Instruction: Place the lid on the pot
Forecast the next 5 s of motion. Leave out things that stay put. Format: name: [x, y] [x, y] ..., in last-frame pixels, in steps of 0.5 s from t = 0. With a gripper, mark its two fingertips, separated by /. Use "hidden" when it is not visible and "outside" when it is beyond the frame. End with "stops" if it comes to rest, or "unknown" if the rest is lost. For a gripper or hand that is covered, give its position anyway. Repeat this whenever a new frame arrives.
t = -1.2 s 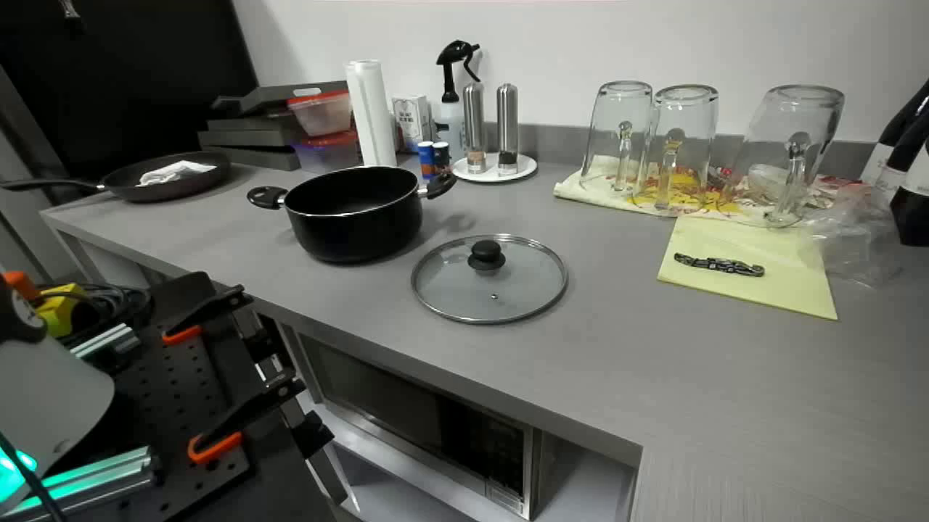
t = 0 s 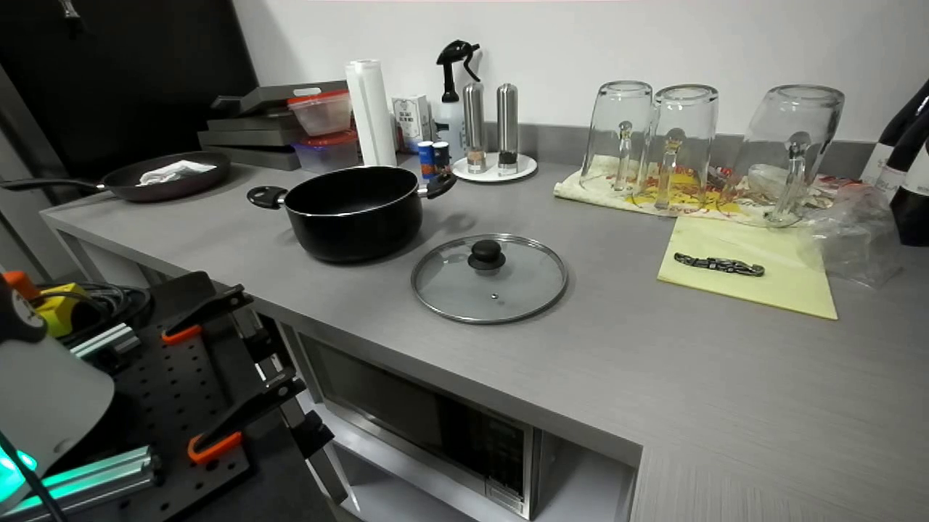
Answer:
glass lid with black knob: [489, 278] [489, 278] [489, 278] [489, 278] [489, 278] [489, 278] [489, 278] [492, 281] [501, 262] [512, 238] [498, 186]
gripper: outside [429, 35]/[390, 30] [451, 126]/[416, 114] [482, 177]/[450, 160] [499, 222]/[471, 203] [508, 246]/[480, 226] [510, 259]/[483, 239] [507, 266]/[486, 249] [503, 263]/[489, 252] [521, 226]/[506, 216] [517, 160]/[499, 155]

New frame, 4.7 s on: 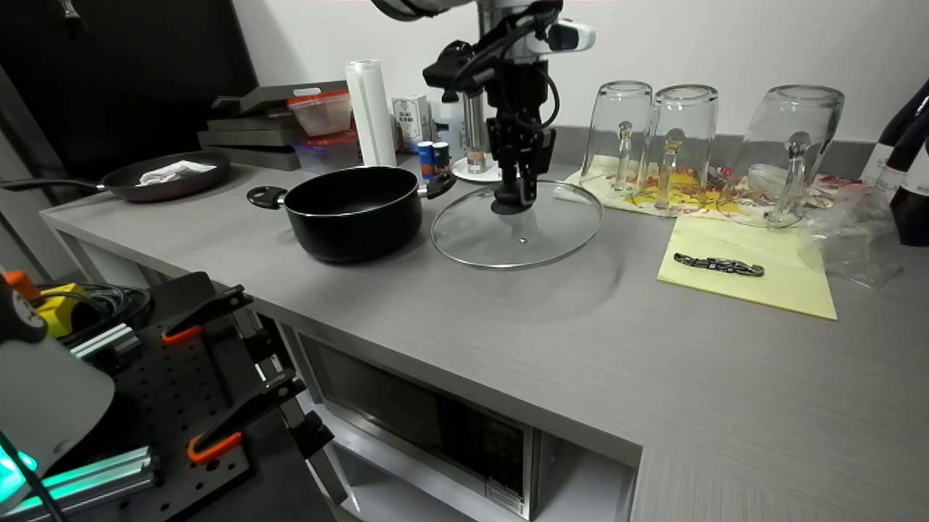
glass lid with black knob: [517, 223] [486, 169] [425, 144] [378, 152] [367, 162] [358, 172] [350, 183] stops
gripper: [528, 204]/[512, 195] [499, 141]/[479, 139] [440, 118]/[420, 120] [393, 126]/[373, 128] [372, 138]/[352, 141] [368, 157]/[348, 159] [362, 160]/[342, 162] stops

